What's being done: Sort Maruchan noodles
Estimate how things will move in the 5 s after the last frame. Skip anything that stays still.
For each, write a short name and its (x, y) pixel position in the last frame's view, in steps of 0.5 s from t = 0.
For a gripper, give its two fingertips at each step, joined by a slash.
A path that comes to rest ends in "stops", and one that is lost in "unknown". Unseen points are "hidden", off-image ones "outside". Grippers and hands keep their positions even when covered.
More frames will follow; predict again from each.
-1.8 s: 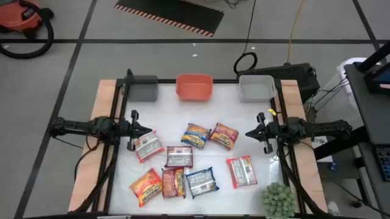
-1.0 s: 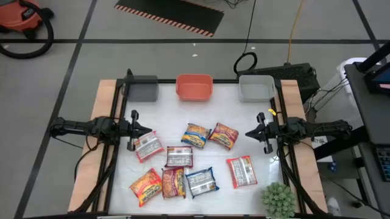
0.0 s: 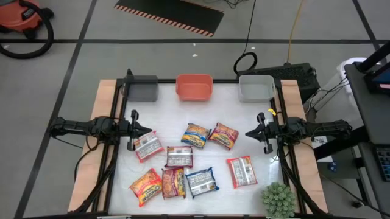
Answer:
robot's left gripper: (152, 131)/(152, 131) (152, 131)/(152, 131) (152, 131)/(152, 131) (152, 131)/(152, 131) (152, 131)/(152, 131) (152, 130)/(152, 130) (152, 130)/(152, 130) (151, 130)/(151, 130) (142, 127)/(142, 127) (152, 129)/(152, 129) (164, 136)/(163, 136)
robot's right gripper: (245, 136)/(245, 136) (245, 136)/(245, 136) (245, 136)/(245, 136) (245, 136)/(245, 136) (246, 135)/(246, 135) (248, 122)/(248, 122) (242, 113)/(242, 113) (232, 109)/(232, 109) (229, 119)/(229, 119) (235, 133)/(235, 133) (239, 141)/(241, 137)

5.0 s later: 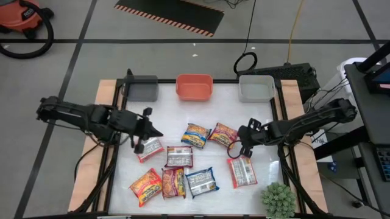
maroon and yellow noodle packet: (224, 136) (224, 136) (224, 136) (222, 136) (219, 132) (216, 126) (214, 129) (210, 137) (204, 140) (200, 137) (200, 136)
robot's left gripper: (164, 136)/(163, 136) (168, 143)/(168, 144) (170, 144)/(170, 144) (171, 144)/(171, 144) (171, 144)/(171, 144) (171, 142)/(171, 142) (179, 142)/(178, 145) (189, 135)/(189, 148) (198, 134)/(198, 151) (199, 132)/(200, 144) (199, 135)/(200, 141)
robot's right gripper: (239, 141)/(241, 137) (240, 140)/(242, 133) (235, 138)/(237, 131) (233, 134)/(233, 134) (228, 126)/(228, 126) (221, 119)/(221, 119) (219, 122)/(219, 122) (216, 129)/(216, 129) (208, 134)/(208, 134) (206, 131)/(206, 131) (206, 129)/(206, 129)

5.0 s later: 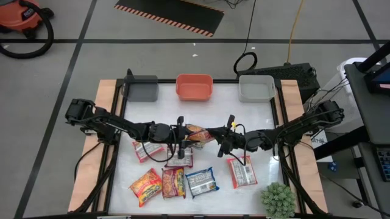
maroon and yellow noodle packet: (200, 136) (199, 132) (199, 133) (199, 135) (199, 135) (200, 129) (219, 106) (239, 90) (251, 83) (252, 86) (254, 88)
robot's left gripper: (199, 135)/(200, 141) (197, 131)/(197, 137) (196, 132)/(196, 138) (196, 133)/(196, 139) (196, 133)/(196, 140) (191, 124)/(193, 136) (180, 123)/(182, 135) (179, 125)/(181, 137) (181, 120)/(183, 132) stops
robot's right gripper: (206, 129)/(206, 129) (212, 126)/(215, 119) (210, 139)/(213, 128) (203, 138)/(205, 128) (201, 137)/(202, 132) (203, 132)/(204, 128) (220, 108)/(222, 104) (244, 83)/(247, 80) (249, 84)/(253, 83) (249, 87)/(254, 85) (251, 86)/(258, 84)

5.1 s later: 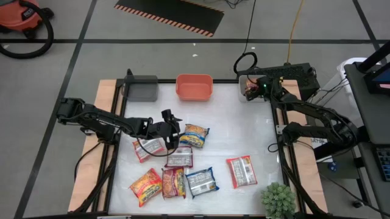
red-orange noodle packet: (148, 146) (148, 146) (148, 146) (147, 146) (145, 146) (144, 146) (145, 145) (147, 144) (151, 143) (157, 142) (161, 141)
robot's left gripper: (182, 121)/(185, 133) (182, 121)/(184, 133) (183, 124)/(184, 136) (175, 133)/(174, 145) (163, 137)/(163, 149) (141, 133)/(146, 143) (133, 143)/(138, 154) (129, 141)/(132, 151) (134, 147)/(135, 150) (144, 144)/(144, 144) (152, 140)/(152, 140)
robot's right gripper: (251, 85)/(258, 83) (250, 79)/(257, 76) (241, 84)/(244, 78) (227, 101)/(228, 94) (217, 119)/(216, 112) (214, 125)/(214, 117) (214, 130)/(215, 122) (216, 132)/(216, 124) (216, 131)/(217, 122) (216, 131)/(217, 123) (208, 135)/(210, 127)

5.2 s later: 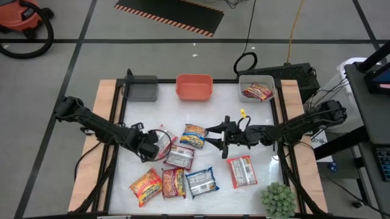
red-orange noodle packet: (162, 141) (162, 141) (164, 140) (171, 136) (179, 136) (184, 132) (186, 135) (186, 139) (186, 139) (186, 145) (188, 148)
blue and yellow noodle packet: (194, 136) (194, 136) (194, 136) (195, 136) (201, 136) stops
robot's left gripper: (147, 142)/(147, 143) (147, 141)/(150, 151) (153, 144)/(153, 148) (158, 138)/(158, 138) (168, 138)/(168, 138) (175, 133)/(175, 133) (176, 136)/(176, 136) (176, 140)/(176, 140) (175, 143)/(174, 145) (167, 137)/(168, 146) (176, 139)/(177, 152)
robot's right gripper: (204, 137)/(205, 129) (202, 138)/(204, 130) (202, 134)/(204, 125) (202, 134)/(204, 125) (202, 135)/(204, 127) (200, 144)/(202, 134) (190, 146)/(193, 134) (189, 141)/(191, 132) (189, 140)/(191, 134) (192, 146)/(192, 139) (194, 151)/(194, 144)

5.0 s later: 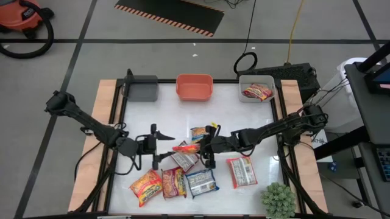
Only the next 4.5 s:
red-orange noodle packet: (188, 148) (190, 147) (190, 147) (190, 146) (190, 145) (179, 135) (161, 111) (148, 92) (146, 85) (144, 79)
robot's left gripper: (176, 139)/(177, 152) (187, 140)/(189, 155) (188, 144)/(188, 154) (189, 144)/(189, 150) (188, 144)/(188, 149) (175, 135)/(176, 141) (159, 111)/(161, 116) (137, 90)/(141, 92) (135, 81)/(140, 83) (140, 81)/(145, 82)
robot's right gripper: (194, 151)/(194, 144) (195, 151)/(195, 144) (195, 151)/(195, 144) (195, 150)/(195, 143) (198, 146)/(199, 136) (219, 140)/(222, 130) (219, 144)/(222, 134) (217, 144)/(219, 134) stops

